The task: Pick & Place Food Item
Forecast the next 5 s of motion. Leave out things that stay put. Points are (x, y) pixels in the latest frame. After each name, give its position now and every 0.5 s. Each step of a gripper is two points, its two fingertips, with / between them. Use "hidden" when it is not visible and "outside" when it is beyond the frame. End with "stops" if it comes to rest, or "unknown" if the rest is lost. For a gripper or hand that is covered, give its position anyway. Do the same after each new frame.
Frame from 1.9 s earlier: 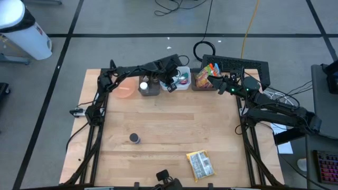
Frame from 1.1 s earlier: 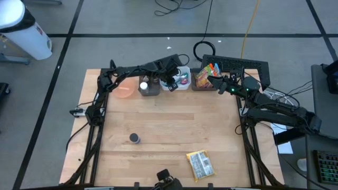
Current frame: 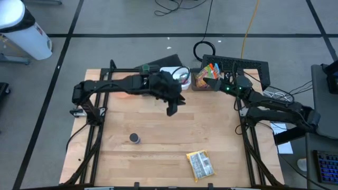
robot's left gripper: (185, 99)/(185, 103) (177, 108)/(176, 112) (159, 103)/(159, 106) (142, 128)/(143, 129) (130, 140)/(131, 142) (124, 134)/(125, 137) (125, 139)/(127, 144) (130, 133)/(132, 139) (131, 130)/(132, 137) (132, 136)/(133, 143) (134, 134)/(135, 141)
robot's right gripper: (203, 78)/(203, 78) (192, 92)/(192, 91) (188, 109)/(188, 108) (189, 118)/(188, 116) (188, 112)/(189, 110) (189, 108)/(189, 106) stops

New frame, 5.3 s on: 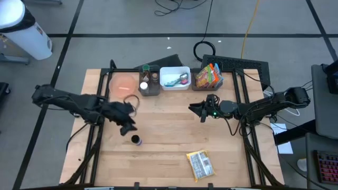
robot's left gripper: (135, 125)/(137, 131) (129, 95)/(130, 101) (125, 78)/(126, 87) (126, 75)/(129, 84) (135, 84)/(138, 95) (140, 105)/(141, 114) (136, 109)/(137, 115) (131, 121)/(131, 130) (124, 129)/(124, 142) (128, 134)/(131, 145) (131, 138)/(136, 148)
robot's right gripper: (188, 107)/(189, 105) (188, 107)/(189, 106) (189, 103)/(190, 103) (189, 102)/(191, 102) (189, 104)/(191, 103) (189, 107)/(191, 106) (189, 119)/(189, 117) (191, 120)/(192, 118) (188, 120)/(189, 119) (185, 120)/(186, 119) (184, 120)/(185, 118)

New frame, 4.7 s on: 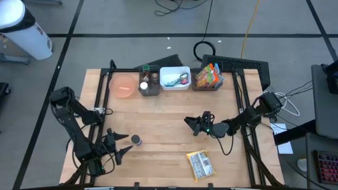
purple spice jar with black lid: (137, 140) (137, 140) (137, 140) (137, 139) (137, 138) (135, 133) (134, 117) (146, 104) (160, 100) (162, 88) (165, 87)
robot's left gripper: (129, 135)/(133, 146) (132, 138)/(137, 147) (135, 135)/(141, 143) (136, 133)/(143, 140) (137, 134)/(142, 139) (137, 131)/(141, 137) (136, 115)/(138, 123) (151, 101)/(152, 107) (164, 96)/(167, 103) (166, 86)/(168, 93) (169, 86)/(171, 92)
robot's right gripper: (184, 120)/(185, 118) (184, 120)/(185, 118) (184, 120)/(185, 118) (184, 120)/(185, 119) (184, 120)/(185, 119) (181, 121)/(181, 118) (164, 114)/(164, 109) (166, 109)/(165, 104) (168, 99)/(167, 92) (165, 97)/(164, 89) (165, 98)/(164, 89)

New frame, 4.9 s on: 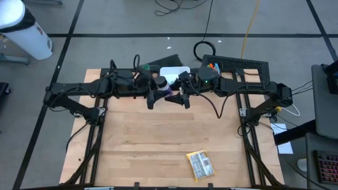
purple spice jar with black lid: (164, 87) (166, 86) (167, 86) (167, 85) (167, 85) (166, 85) (166, 87) (166, 88) (166, 88) (164, 85) (156, 78)
robot's left gripper: (168, 86)/(170, 92) (171, 84)/(172, 91) (170, 84)/(172, 90) (170, 85)/(172, 91) (170, 83)/(172, 91) (169, 81)/(170, 89) (170, 79)/(170, 87) (167, 81)/(167, 88) (166, 82)/(166, 88) (166, 82)/(165, 88) (151, 75)/(152, 82)
robot's right gripper: (165, 98)/(164, 90) (165, 98)/(164, 90) (165, 97)/(164, 91) (165, 97)/(164, 91) (165, 97)/(164, 91) (165, 97)/(164, 91) (166, 99)/(165, 94) (166, 101)/(166, 95) (166, 101)/(166, 96) (167, 101)/(166, 94) (172, 92)/(172, 85)

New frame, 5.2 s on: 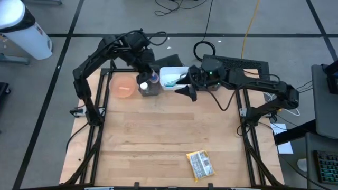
purple spice jar with black lid: (151, 74) (151, 78) (152, 81) (153, 84) stops
robot's left gripper: (150, 72)/(152, 79) (150, 72)/(153, 79) (152, 79)/(154, 85) (154, 80)/(157, 86) (154, 83)/(157, 88) (154, 81)/(156, 86) (155, 83)/(158, 88) (155, 79)/(159, 85) (159, 64)/(163, 70) (176, 93)/(178, 102) (181, 131)/(183, 140)
robot's right gripper: (175, 91)/(176, 84) (182, 95)/(184, 89) (191, 100)/(192, 96) (191, 100)/(192, 96) (191, 99)/(192, 96) (191, 99)/(192, 96) (191, 99)/(192, 96) (191, 99)/(192, 96) (191, 99)/(192, 96) (191, 108)/(191, 104) (197, 135)/(195, 132)

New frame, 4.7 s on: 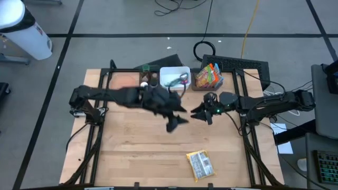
yellow snack packet: (201, 165) (201, 165) (201, 165) (201, 165) (201, 165) (199, 163) (196, 144) (195, 132) (193, 130) (191, 132) (187, 132)
robot's left gripper: (187, 110)/(189, 120) (177, 142)/(179, 151) (171, 162)/(171, 172) (171, 162)/(171, 172) (174, 157)/(174, 166) (173, 155)/(174, 164) (174, 149)/(175, 158) (176, 134)/(179, 143) (176, 123)/(178, 132) (179, 118)/(179, 128) (175, 119)/(175, 128)
robot's right gripper: (190, 115)/(190, 111) (202, 147)/(202, 142) (209, 152)/(212, 148) (204, 156)/(207, 152) (202, 155)/(204, 152) (200, 151)/(200, 151) (195, 137)/(195, 137) (197, 126)/(197, 126) (196, 128)/(196, 128) (193, 129)/(193, 129) (191, 130)/(191, 130)

